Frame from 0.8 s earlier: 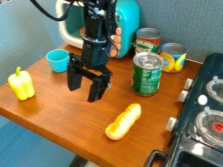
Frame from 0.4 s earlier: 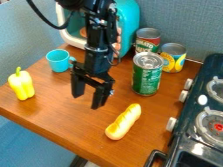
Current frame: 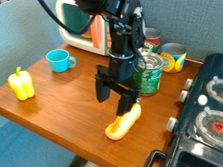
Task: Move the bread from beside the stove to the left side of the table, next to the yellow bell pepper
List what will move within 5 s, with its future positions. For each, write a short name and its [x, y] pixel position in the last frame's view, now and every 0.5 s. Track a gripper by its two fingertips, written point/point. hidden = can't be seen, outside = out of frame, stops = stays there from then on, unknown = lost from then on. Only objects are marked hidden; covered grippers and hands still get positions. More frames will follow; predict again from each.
toy bread loaf: [123, 122] [123, 122] [124, 122] [124, 123] [122, 117] [104, 102] [88, 93] [75, 96] [62, 98] [57, 99] [57, 100]
black robot gripper: [102, 101]/[121, 115] [110, 112]/[130, 127] [113, 119]/[130, 133] [114, 122]/[130, 136] [111, 115]/[128, 129] [93, 101]/[110, 114] [77, 93]/[94, 105] [64, 96]/[81, 106] [51, 99]/[68, 108] [43, 98]/[64, 107] [46, 87]/[70, 97]

